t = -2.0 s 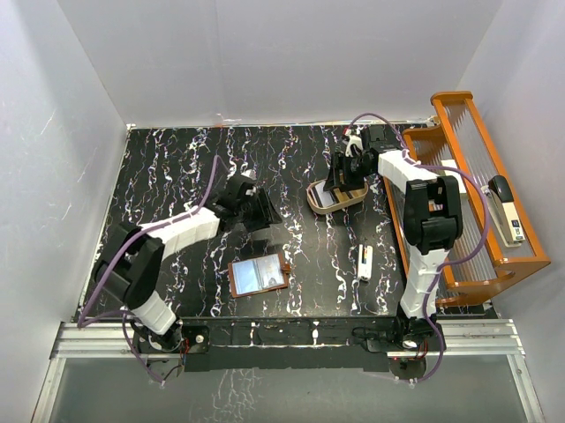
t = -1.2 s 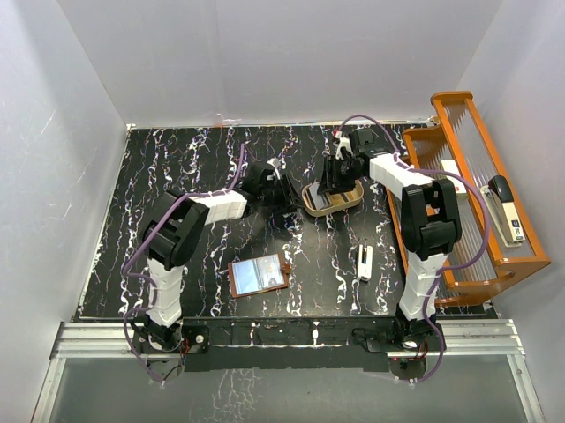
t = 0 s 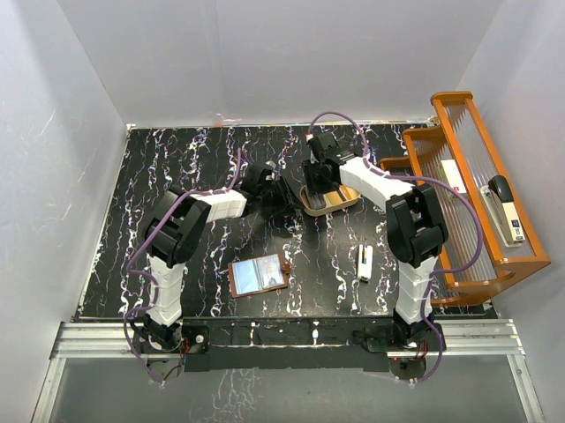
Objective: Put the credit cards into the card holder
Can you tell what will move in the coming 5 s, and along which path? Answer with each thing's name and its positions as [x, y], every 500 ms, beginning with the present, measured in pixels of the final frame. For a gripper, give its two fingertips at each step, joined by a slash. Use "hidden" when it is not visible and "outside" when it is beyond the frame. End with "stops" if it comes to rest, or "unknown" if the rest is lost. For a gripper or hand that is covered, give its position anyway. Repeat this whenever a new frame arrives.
robot's right gripper: [310, 195]/[321, 193] [310, 201]/[325, 198] [312, 200]/[324, 197] [310, 202]/[325, 198] [313, 192]/[332, 190] [325, 176]/[352, 177] [326, 180]/[353, 182] [323, 186]/[349, 189] [317, 183]/[340, 189] [313, 186]/[331, 192] [314, 193]/[327, 198]

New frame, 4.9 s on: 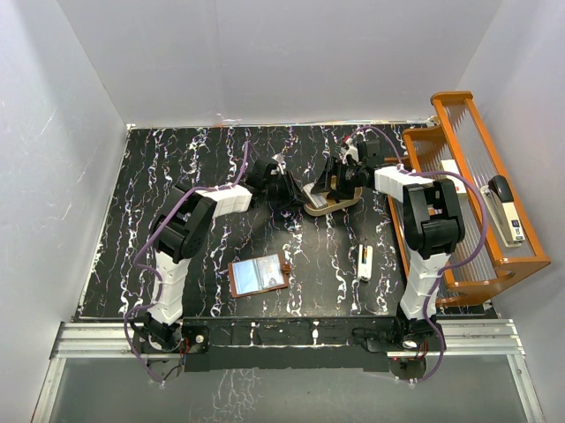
gold credit card: hidden hidden hidden hidden hidden hidden [321, 189] [327, 186] [325, 192] [299, 225] [270, 258]
robot's left gripper: [301, 205]/[307, 202] [301, 205]/[307, 202] [301, 205]/[307, 202] [300, 205]/[307, 202] [300, 205]/[307, 202] [300, 206]/[306, 203] [299, 206]/[306, 203] [295, 206]/[303, 202] [287, 199]/[296, 194] [259, 226]/[267, 223] [240, 258]/[245, 256]
robot's right gripper: [313, 191]/[327, 196] [316, 194]/[325, 197] [317, 193]/[323, 194] [317, 190]/[327, 192] [306, 193]/[322, 194] [311, 193]/[318, 193] [318, 188]/[319, 188] [326, 182]/[328, 182] [329, 182]/[331, 182] [297, 218]/[299, 217] [269, 258]/[270, 258]

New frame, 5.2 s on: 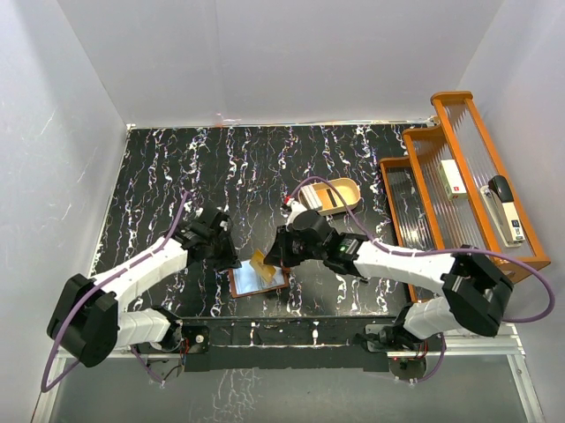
robot's left gripper: [237, 266]/[240, 264] [232, 277]/[235, 276] [232, 278]/[235, 277] [232, 279]/[235, 277] [232, 278]/[235, 277] [232, 279]/[235, 277] [232, 279]/[235, 277] [233, 279]/[236, 277] stops

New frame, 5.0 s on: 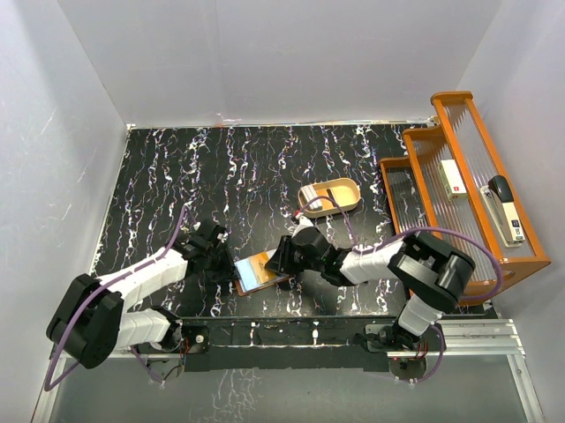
robot's left gripper: [236, 277]/[239, 276] [236, 278]/[243, 276] [232, 273]/[243, 268] [239, 274]/[249, 269] [240, 270]/[250, 266] [234, 244]/[252, 239] [230, 245]/[258, 244] [226, 246]/[254, 248] stops
robot's right gripper: [266, 264]/[271, 265] [267, 264]/[274, 263] [264, 265]/[272, 263] [260, 266]/[268, 264] [260, 268]/[267, 266] [268, 235]/[286, 232] [292, 198]/[317, 198] [289, 189]/[314, 190] [296, 185]/[320, 187] [297, 188]/[321, 189] [295, 192]/[316, 194]

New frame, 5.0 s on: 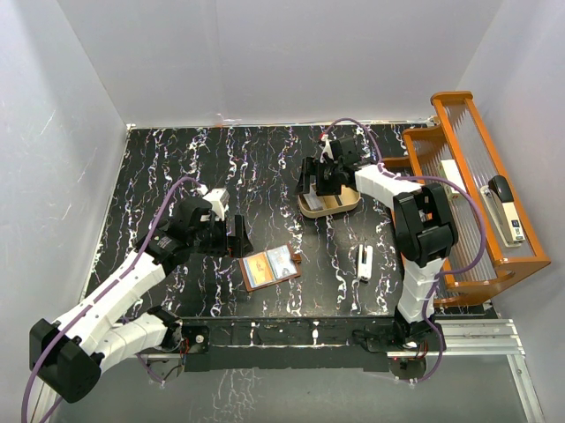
gold credit card with black stripe: hidden hidden hidden [313, 195] [320, 190] [314, 200] [294, 225] [280, 229] [276, 234] [266, 254] [262, 268]
robot's left gripper: [224, 246]/[253, 248] [223, 246]/[252, 248] [223, 246]/[252, 248] [223, 246]/[252, 248] [226, 245]/[254, 246] [243, 241]/[260, 234] [267, 227]/[272, 223] [269, 223]/[270, 223] [268, 227]/[268, 227] [258, 247]/[259, 247] [257, 261]/[258, 260]
robot's right gripper: [295, 193]/[316, 194] [299, 191]/[315, 193] [302, 191]/[312, 192] [308, 191]/[311, 191] [318, 185]/[320, 185] [315, 193]/[317, 193] [293, 217]/[294, 217] [281, 218]/[282, 218] [279, 222]/[282, 223] [293, 235]/[304, 235] [288, 252]/[303, 248]

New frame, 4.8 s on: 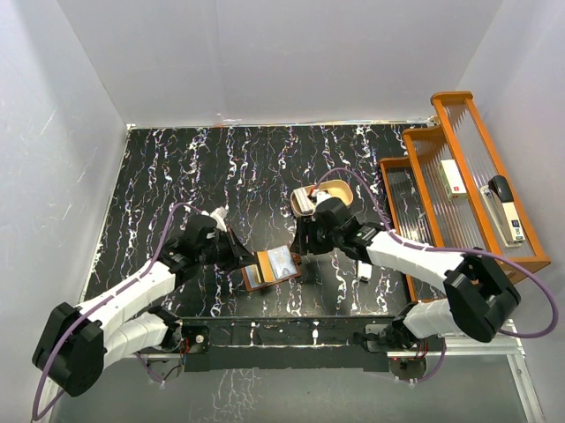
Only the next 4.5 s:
robot's right gripper: [291, 249]/[305, 247] [289, 256]/[304, 251] [295, 254]/[298, 253] [301, 260]/[303, 260] stops

